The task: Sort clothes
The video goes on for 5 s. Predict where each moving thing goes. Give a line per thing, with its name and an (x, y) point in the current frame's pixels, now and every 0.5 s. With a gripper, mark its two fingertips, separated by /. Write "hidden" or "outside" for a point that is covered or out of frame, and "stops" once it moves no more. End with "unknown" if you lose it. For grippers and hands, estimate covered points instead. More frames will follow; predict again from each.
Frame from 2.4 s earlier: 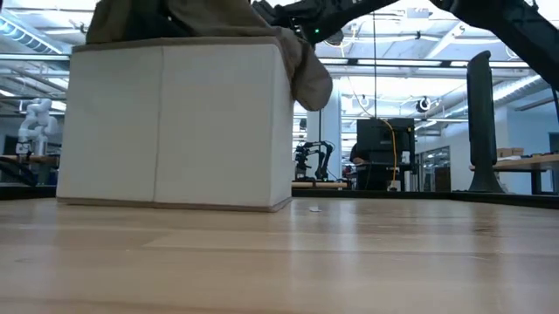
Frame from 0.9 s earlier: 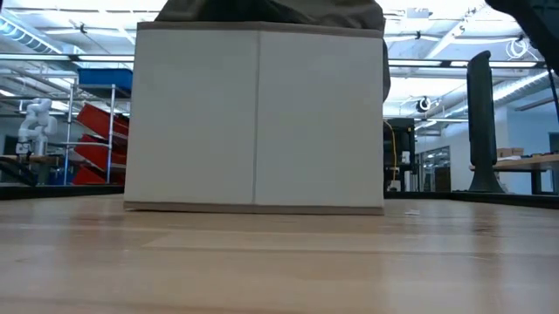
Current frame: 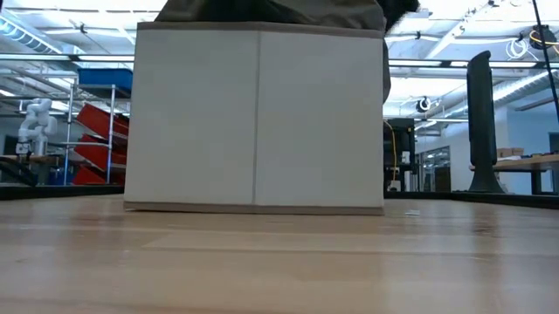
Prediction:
brown garment: (283, 35) (283, 35) (283, 35) (283, 35) (283, 35) (283, 35) (283, 35) (270, 33) (258, 32) (253, 38) (253, 35)
black garment: (245, 37) (245, 37) (245, 37) (245, 37) (245, 37) (245, 37) (245, 37) (240, 37) (235, 38) (243, 42) (228, 41)
right gripper: (365, 44)/(376, 47) (388, 99)/(396, 100) (357, 66)/(375, 75) (359, 59)/(378, 69) (362, 66)/(381, 84) (362, 94)/(374, 103) (368, 92)/(372, 96) (330, 66)/(335, 71) (292, 40)/(297, 45) (285, 70)/(290, 75) (270, 47)/(275, 52)

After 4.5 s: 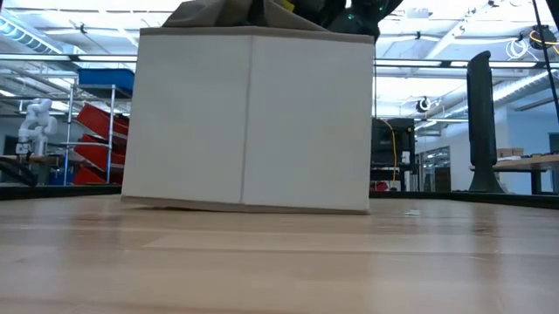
brown garment: (253, 38) (253, 35) (253, 35) (257, 37) (271, 44) (285, 52) (288, 55) (288, 53) (287, 51) (289, 55) (293, 60)
black garment: (243, 42) (228, 41) (225, 41) (225, 42) (223, 45) (223, 50) (225, 54) (225, 52) (226, 50) (230, 50) (238, 49)
left gripper: outside outside outside outside (224, 24)/(237, 16) (234, 43)/(250, 32) (234, 47)/(250, 37) (235, 42)/(250, 32) (234, 24)/(246, 13) (216, 14)/(222, 5) (205, 3)/(207, 0)
right gripper: (285, 70)/(290, 75) (270, 47)/(275, 52) (259, 20)/(271, 26) (259, 12)/(274, 18) (270, 23)/(282, 28) (271, 20)/(282, 25) (260, 31)/(270, 36) (259, 55)/(268, 59) (270, 50)/(279, 54) (283, 69)/(291, 73) (287, 92)/(296, 96)

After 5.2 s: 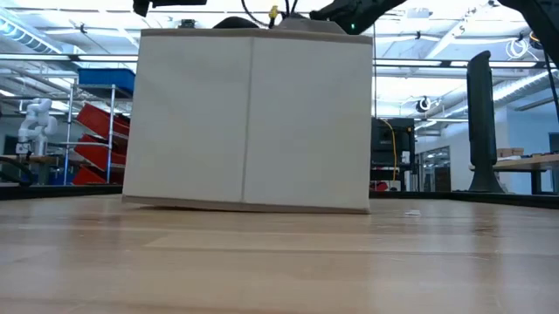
white fabric storage bin: (251, 122) (249, 121) (249, 121) (249, 121) (249, 121) (270, 128) (294, 131) (308, 131) stops
brown garment: (293, 59) (285, 47) (285, 47) (285, 47) (285, 50) (302, 72) (324, 82) (329, 76) (327, 71) stops
left gripper: (204, 1)/(206, 0) (204, 0)/(206, 0) outside outside outside (182, 0)/(183, 0) (182, 0)/(183, 0) outside outside outside (138, 35)/(140, 24)
right gripper: (285, 89)/(293, 92) (281, 45)/(290, 49) (275, 29)/(284, 32) (270, 12)/(278, 15) (257, 37)/(266, 40) (261, 87)/(270, 89) (274, 99)/(283, 101) (282, 62)/(290, 62) (311, 36)/(320, 32) (359, 29)/(366, 19) (406, 22)/(413, 6)

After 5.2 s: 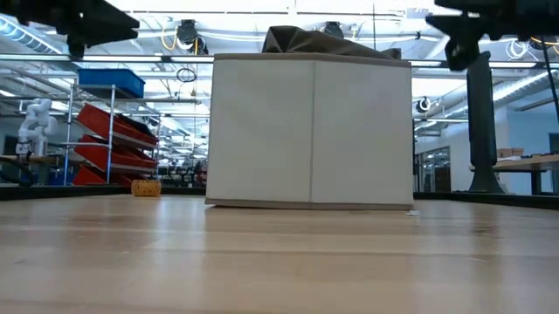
left gripper: (138, 35)/(140, 24) (136, 68)/(138, 58) (136, 67)/(134, 55) (98, 21)/(104, 13) (99, 57)/(105, 51) stops
right gripper: (425, 19)/(431, 1) (422, 58)/(429, 42) (423, 85)/(428, 72) (422, 92)/(427, 78) (422, 99)/(428, 85) stops

